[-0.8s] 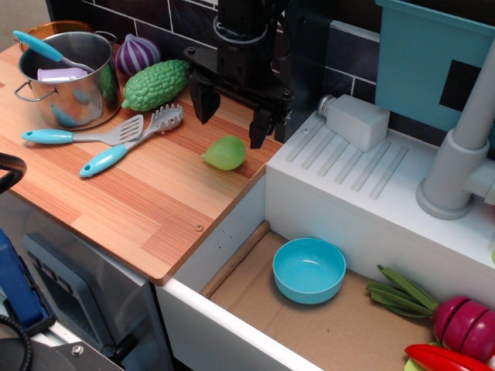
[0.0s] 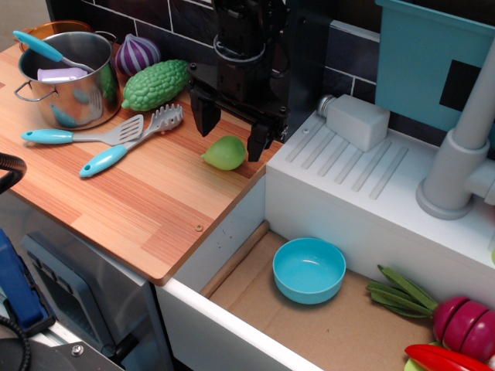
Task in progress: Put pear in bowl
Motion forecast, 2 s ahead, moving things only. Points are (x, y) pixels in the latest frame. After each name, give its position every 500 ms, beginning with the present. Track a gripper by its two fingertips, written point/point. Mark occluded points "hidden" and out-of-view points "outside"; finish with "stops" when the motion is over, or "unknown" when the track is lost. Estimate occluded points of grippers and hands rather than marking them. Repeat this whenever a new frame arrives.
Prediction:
green pear: (225, 153) (234, 155) (243, 157) (277, 168) (308, 178)
black robot gripper: (204, 136)/(252, 161) (213, 146)/(258, 168) (222, 157)/(263, 174) (255, 173)/(299, 189) (285, 185)/(332, 200)

